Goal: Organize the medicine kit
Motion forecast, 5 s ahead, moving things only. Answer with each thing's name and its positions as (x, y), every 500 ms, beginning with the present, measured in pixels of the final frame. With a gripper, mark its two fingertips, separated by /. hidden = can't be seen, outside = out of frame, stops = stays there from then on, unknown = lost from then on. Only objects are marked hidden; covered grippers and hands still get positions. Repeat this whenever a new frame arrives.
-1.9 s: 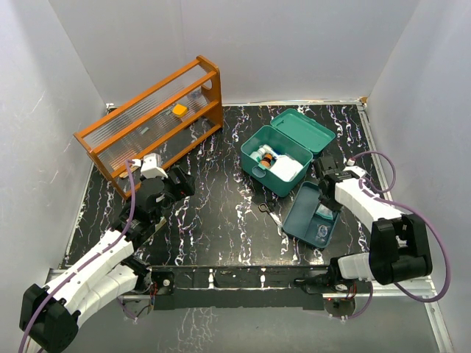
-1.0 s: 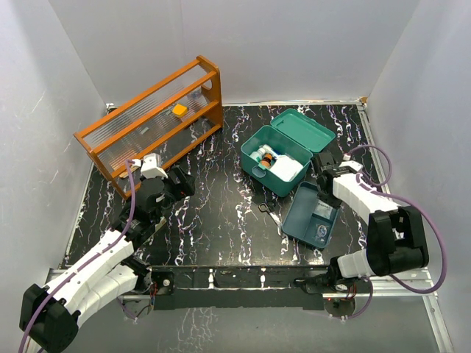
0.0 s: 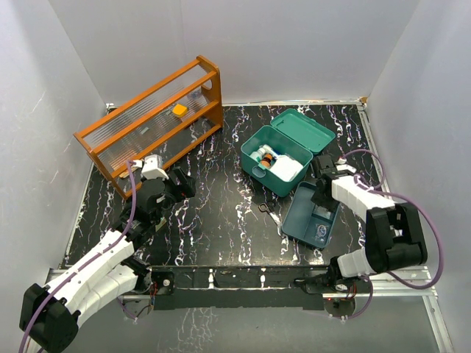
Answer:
black-handled scissors: (271, 215) (271, 215) hidden hidden (262, 217) (262, 217) (261, 216) (260, 217) (261, 218) stops
white and teal packet: (322, 208) hidden hidden (325, 199) (325, 199) hidden hidden hidden hidden hidden hidden
robot's right gripper: (321, 204)/(329, 209) (303, 201)/(315, 207) (265, 215)/(280, 215) (266, 217)/(278, 215) (261, 216)/(270, 215) (258, 215)/(267, 214) (260, 215)/(265, 214) (261, 214)/(266, 213) (261, 218)/(270, 217) (260, 224)/(269, 224) (263, 224)/(267, 224)

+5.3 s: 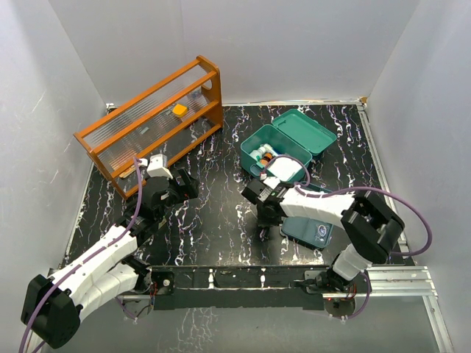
black-handled scissors: (264, 220) (271, 218) (288, 216) (294, 213) (300, 210) (298, 211) (299, 211) (299, 211) (298, 211) (304, 204) (318, 193)
blue divided tray: (311, 215) (311, 215) (311, 215) (311, 215) (311, 215) (311, 215) (311, 215) (311, 215) (311, 214) (317, 210) (329, 200)
small clear tape roll: (322, 232) (322, 232) (322, 232) (322, 232) (322, 232) (322, 232) (322, 232) (322, 232) (320, 232) (324, 226) (336, 216)
robot's right gripper: (265, 224)/(269, 224) (270, 222)/(274, 222) (290, 218)/(294, 219) (305, 211)/(309, 212) (300, 213)/(304, 214) (299, 215)/(304, 216) (310, 208)/(315, 211) (310, 217)/(315, 219) (308, 218)/(311, 220) (314, 214)/(316, 215) (331, 201)/(333, 202)

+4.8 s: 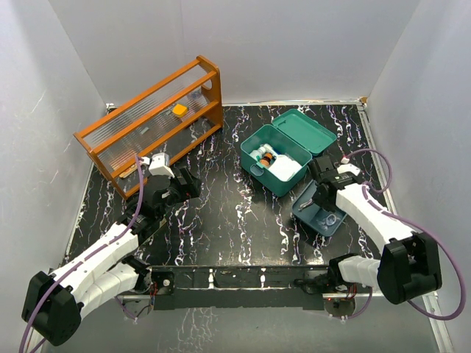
black-handled scissors: (313, 198) (329, 183) (319, 158) (303, 140) (279, 133) (273, 143) (272, 151) (271, 154) stops
blue divided tray: (324, 204) (339, 191) (332, 160) (316, 136) (291, 125) (281, 134) (277, 143) (277, 147) stops
white and teal packet: hidden hidden hidden hidden (294, 104) (277, 115) (270, 126) (269, 129) (269, 133) stops
small clear tape roll: (330, 220) (347, 208) (342, 179) (331, 155) (310, 141) (303, 142) (299, 145) (299, 146) stops
robot's left gripper: (179, 184)/(200, 180) (179, 184)/(200, 180) (179, 184)/(200, 180) (172, 162)/(196, 160) (166, 151)/(192, 149) (168, 155)/(193, 152) (168, 154)/(193, 150) (169, 155)/(195, 150) stops
robot's right gripper: (324, 205)/(325, 206) (341, 189)/(343, 191) (335, 167)/(337, 167) (316, 137)/(318, 137) (290, 131)/(292, 130) (282, 139)/(284, 138) (279, 147)/(280, 146) (280, 148)/(281, 147) stops

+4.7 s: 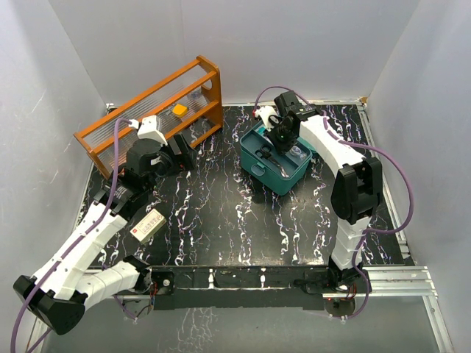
robot's left gripper: (171, 157)/(196, 152) (171, 157)/(196, 152) (171, 158)/(196, 153) (171, 160)/(196, 155) (171, 160)/(196, 155) (173, 159)/(198, 154) (177, 159)/(201, 155) (181, 163)/(205, 159) (183, 165)/(207, 162) stops
robot's right gripper: (278, 154)/(279, 152) (280, 150)/(281, 149) (281, 153)/(282, 151) (280, 156)/(281, 155) (279, 159)/(283, 155) (285, 147)/(296, 139) (329, 133)/(347, 137) (328, 137)/(338, 151) (334, 133)/(339, 149) (328, 141)/(333, 157) (324, 141)/(327, 154)

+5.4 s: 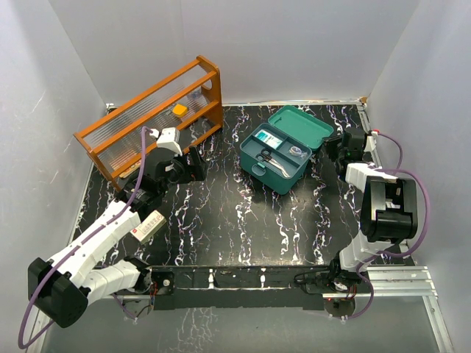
teal medicine box with hinged lid: (285, 148) (288, 145) (288, 143) (286, 146) (279, 151) (274, 157) (274, 161) stops
small clear tape roll: (296, 152) (296, 154) (294, 159) (293, 161) (293, 161) (293, 161) hidden hidden hidden hidden hidden
robot's left gripper: (183, 166)/(207, 164) (184, 167)/(209, 165) (202, 171)/(224, 168) (222, 165)/(241, 160) (231, 164)/(249, 158) (232, 163)/(249, 158) (221, 165)/(239, 160) (228, 166)/(246, 159) (237, 172)/(251, 163) (245, 175)/(255, 163) (254, 176)/(260, 163)
robot's right gripper: (325, 138)/(326, 142) (329, 137)/(330, 140) (329, 141)/(331, 142) (325, 146)/(327, 147) (312, 151)/(315, 152) (296, 161)/(310, 159) (276, 169)/(295, 164) (268, 154)/(286, 154) stops

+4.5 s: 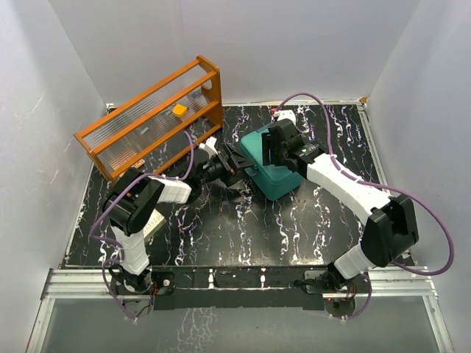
robot's left gripper: (246, 175)/(255, 162) (254, 175)/(260, 163) (255, 170)/(259, 162) (255, 171)/(259, 164) (254, 171)/(260, 162) (251, 168)/(259, 160) (249, 168)/(257, 161) stops
robot's right gripper: (268, 158)/(285, 157) (268, 158)/(286, 157) (268, 158)/(286, 157) (269, 157)/(286, 156) (269, 157)/(286, 156) (268, 157)/(286, 156) (268, 156)/(286, 155) (264, 159)/(281, 156) (257, 162)/(273, 158) (256, 158)/(262, 156) (254, 162)/(259, 160)

